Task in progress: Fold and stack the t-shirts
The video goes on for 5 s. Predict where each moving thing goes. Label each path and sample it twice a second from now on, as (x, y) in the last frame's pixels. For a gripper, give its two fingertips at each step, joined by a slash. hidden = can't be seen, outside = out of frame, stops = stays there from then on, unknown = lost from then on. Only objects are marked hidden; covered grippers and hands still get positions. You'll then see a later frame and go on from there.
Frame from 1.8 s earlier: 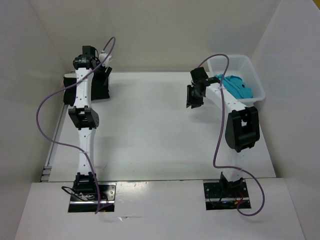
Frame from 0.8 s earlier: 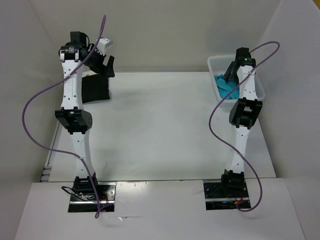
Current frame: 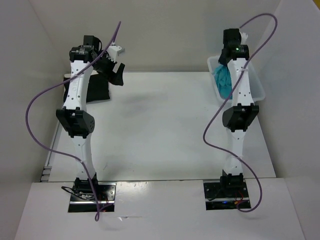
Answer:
teal t-shirt: (226, 82) (201, 44) (157, 90) (152, 83) (150, 84) (151, 85) (162, 92) (168, 100) stops
robot's left gripper: (113, 77)/(124, 84) (94, 80)/(108, 89) (47, 106)/(70, 112) outside outside outside (22, 73)/(52, 76) (104, 106)/(116, 112) (127, 108)/(137, 116) (129, 106)/(139, 113) (129, 106)/(139, 113)
robot's right gripper: (226, 64)/(226, 64) (209, 16)/(209, 16) (161, 53)/(161, 53) (153, 55)/(153, 55) (150, 60)/(150, 60) (154, 59)/(154, 59) (168, 68)/(170, 68) (171, 80)/(187, 82) (172, 94)/(179, 94) (170, 95)/(177, 95) (166, 96)/(173, 96)

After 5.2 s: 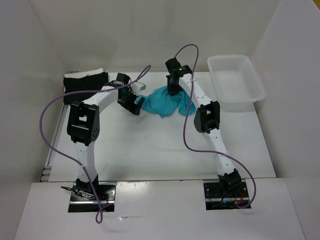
teal t-shirt: (168, 100) (171, 97) (175, 95) (180, 96) (174, 101) (160, 106) (158, 106) (158, 107) (156, 108) (157, 109) (159, 109)
robot's left gripper: (129, 107)/(139, 114) (142, 110)/(151, 119) (157, 108)/(164, 118) (167, 115)/(169, 118) (148, 94)/(148, 94) (142, 96)/(142, 96) (141, 69)/(141, 69) (138, 67)/(138, 67) (129, 79)/(140, 86) (135, 100)/(143, 110) (137, 110)/(144, 121)
robot's right gripper: (171, 95)/(172, 95) (178, 84)/(178, 84) (194, 65)/(194, 65) (200, 66)/(200, 66) (219, 68)/(219, 68) (204, 103)/(204, 103) (202, 126)/(202, 126) (198, 126)/(198, 126) (194, 118)/(194, 118) stops

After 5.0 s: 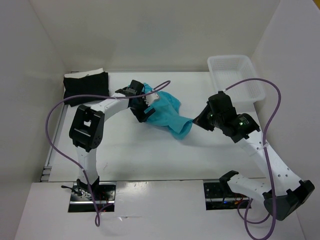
teal t-shirt: (159, 109) (161, 110) (166, 105) (168, 105) (162, 102) (154, 111) (160, 101) (166, 92) (183, 100) (188, 126) (186, 119)
robot's left gripper: (138, 110)/(145, 121) (133, 101)/(142, 112) (119, 86)/(131, 93) (135, 106)/(135, 106) (114, 73)/(114, 73) (114, 76)/(114, 76) (111, 57)/(122, 66) (117, 83)/(126, 91) (125, 82)/(133, 93) (148, 131)/(150, 142) (173, 132)/(174, 147)
robot's right gripper: (194, 121)/(194, 121) (191, 110)/(191, 110) (209, 96)/(209, 96) (207, 98)/(207, 98) (219, 90)/(219, 90) (214, 87)/(214, 87) (210, 83)/(210, 83) (197, 78)/(197, 78) (195, 38)/(195, 38) (194, 56)/(194, 56) (205, 77)/(205, 77)

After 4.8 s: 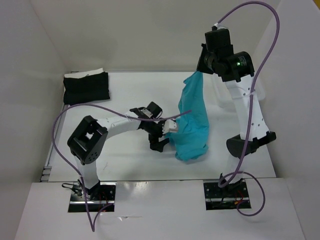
teal t-shirt: (192, 123) (178, 112) (164, 102) (156, 128) (154, 146) (154, 146) (154, 146) (143, 112) (137, 104) (156, 127) (163, 136)
robot's left gripper: (162, 138)/(162, 151) (174, 130)/(176, 142) (152, 120)/(152, 120) (130, 130)/(130, 131) (142, 137)/(143, 146) (124, 132)/(127, 142) (131, 140)/(131, 141) (98, 59)/(98, 59) (94, 79)/(94, 79) (104, 97)/(104, 97) (115, 98)/(122, 107)
robot's right gripper: (201, 66)/(201, 66) (208, 79)/(208, 79) (212, 77)/(212, 77) (195, 88)/(195, 88) (192, 95)/(192, 95) (194, 95)/(194, 95) (194, 96)/(194, 96) (203, 81)/(203, 81) (203, 80)/(203, 80) (212, 76)/(212, 76) (199, 94)/(199, 94)

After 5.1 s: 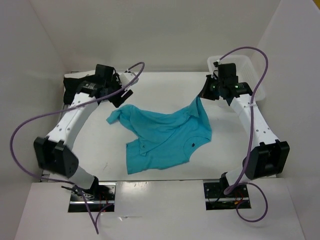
teal t-shirt: (163, 136) (164, 137) (164, 137) (165, 132) (166, 117) (158, 96) (163, 105) (156, 108) (149, 110) stops
robot's left gripper: (117, 92)/(125, 102) (136, 146)/(139, 155) (142, 148)/(145, 156) (143, 147)/(143, 147) (108, 77)/(108, 77) (77, 67)/(77, 67) (102, 75)/(102, 75) (103, 68)/(113, 75) (81, 102)/(95, 110) (83, 120)/(96, 124) (95, 119)/(95, 119)
robot's right gripper: (199, 95)/(199, 95) (200, 97)/(200, 97) (201, 99)/(201, 99) (201, 99)/(201, 99) (224, 72)/(224, 72) (245, 50)/(245, 50) (204, 38)/(204, 38) (185, 64)/(199, 67) (189, 91)/(207, 92) (185, 129)/(199, 134) (188, 135)/(188, 135)

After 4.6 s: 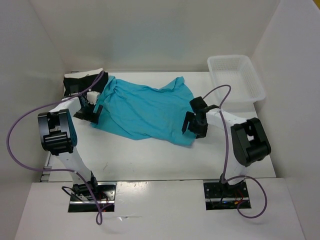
teal t-shirt: (149, 110) (147, 108) (145, 105) (144, 104) (144, 104) (144, 103) (146, 97) (151, 101) (153, 102) (157, 98) (160, 107)
robot's left gripper: (84, 119)/(97, 123) (95, 120)/(95, 120) (99, 109)/(99, 109) (102, 121)/(102, 121) (103, 121)/(103, 121) (102, 122)/(102, 122) (97, 80)/(97, 80) (102, 121)/(102, 121) (100, 129)/(100, 129) (99, 51)/(99, 51) (109, 118)/(109, 118)
robot's right gripper: (184, 133)/(196, 137) (190, 133)/(190, 133) (170, 78)/(183, 82) (170, 80)/(187, 81) (179, 116)/(189, 118) (180, 119)/(180, 119) (195, 61)/(195, 61) (204, 119)/(204, 119) (197, 125)/(197, 125) (232, 39)/(232, 39) (210, 122)/(210, 122)

